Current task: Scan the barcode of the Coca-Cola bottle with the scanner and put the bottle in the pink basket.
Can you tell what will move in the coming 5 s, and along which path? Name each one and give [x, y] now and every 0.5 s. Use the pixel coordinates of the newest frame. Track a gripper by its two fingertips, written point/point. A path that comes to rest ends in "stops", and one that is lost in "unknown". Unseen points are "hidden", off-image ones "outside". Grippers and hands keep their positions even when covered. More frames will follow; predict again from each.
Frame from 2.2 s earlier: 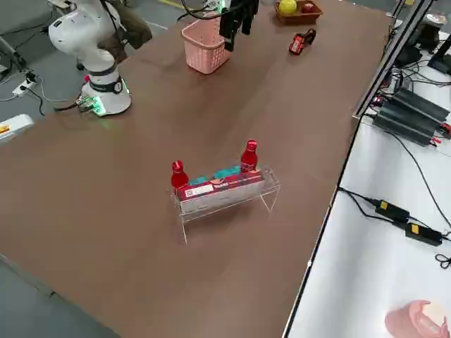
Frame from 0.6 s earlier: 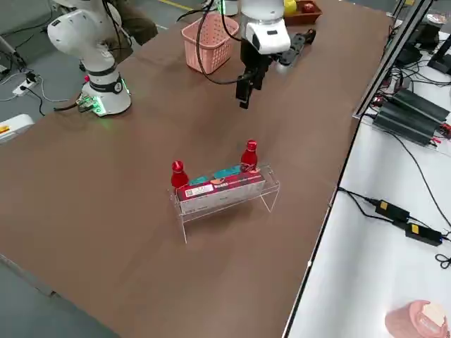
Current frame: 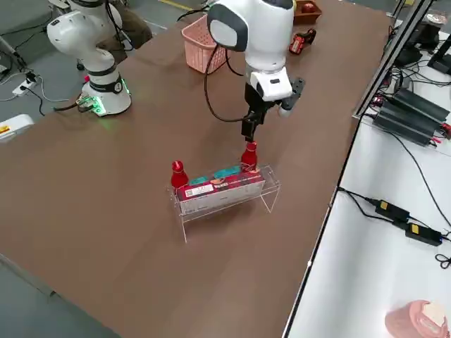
red Coca-Cola bottle: [249, 163] [249, 163] [249, 163] [249, 163] [248, 163] [249, 163] [249, 163] [253, 143] [258, 118] [263, 94] [272, 78]
left gripper: [249, 141]/[260, 123] [248, 146]/[259, 128] [247, 152]/[257, 134] [246, 155]/[256, 138] [246, 155]/[255, 139] [247, 154]/[254, 142] [248, 152]/[253, 145] [254, 131]/[258, 125] [260, 105]/[263, 99] [266, 78]/[269, 73] [274, 64]/[277, 60]
right gripper: outside outside outside [316, 14]/[332, 19] [306, 23]/[321, 29] [301, 30]/[316, 36] [297, 36]/[311, 42] [297, 37]/[309, 42] [299, 37]/[308, 41] [300, 37]/[307, 40] [302, 32]/[309, 35]

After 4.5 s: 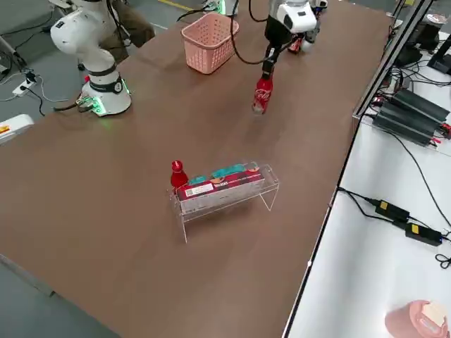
red Coca-Cola bottle: [263, 94] [272, 78] [282, 63] [292, 47] [292, 46] [293, 45] [294, 44] [294, 43] [295, 43] [289, 42] [279, 42]
red and black barcode scanner: [300, 41] [302, 36] [304, 31] [307, 25] [308, 24] [310, 23] [311, 23] [311, 23] [311, 23] [311, 25] [311, 28]
left gripper: [266, 78]/[269, 73] [274, 64]/[277, 60] [282, 50]/[286, 46] [290, 36]/[294, 32] [291, 35]/[294, 31] [291, 34]/[295, 30] [291, 33]/[296, 29] [292, 32]/[296, 28] [293, 31]/[297, 28] [288, 31]/[292, 27] [280, 31]/[284, 27]
right gripper: [300, 37]/[307, 40] [302, 32]/[309, 35] [304, 27]/[311, 30] [307, 23]/[314, 25] [308, 21]/[315, 24] [309, 20]/[317, 23] [310, 20]/[317, 23] [310, 20]/[317, 23] [310, 20]/[317, 23] [310, 22]/[317, 24] [310, 25]/[317, 28]

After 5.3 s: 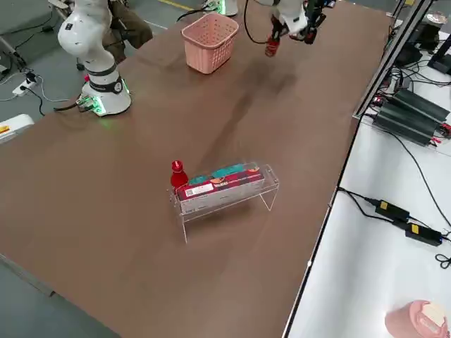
red Coca-Cola bottle: [273, 42] [251, 27] [228, 12] [216, 8] [220, 20] [224, 31] [224, 36] [222, 38] stops
red and black barcode scanner: [311, 30] [308, 34] [305, 37] [303, 40] [301, 41] stops
left gripper: [275, 31]/[279, 27] outside outside outside outside [226, 20]/[230, 18] [226, 15]/[234, 16] [227, 9]/[239, 13] [227, 3]/[245, 11] [246, 33]/[262, 22] [242, 41]/[259, 26]
right gripper: [309, 27]/[316, 30] [307, 30]/[314, 33] [304, 34]/[312, 37] [302, 37]/[310, 39] [301, 38]/[309, 41] [300, 40]/[307, 43] [301, 39]/[310, 43] [303, 38]/[314, 42] [305, 37]/[318, 42] [327, 10]/[337, 17] outside

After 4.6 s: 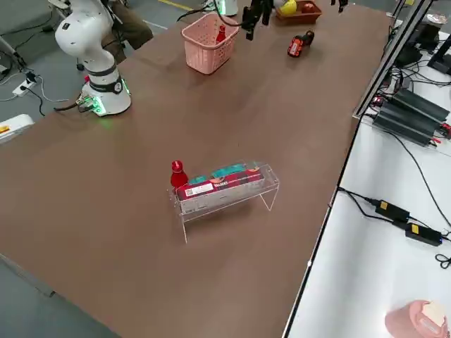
left gripper: [249, 39]/[266, 25] [240, 42]/[258, 27] [230, 44]/[250, 29] [223, 46]/[244, 31] stops

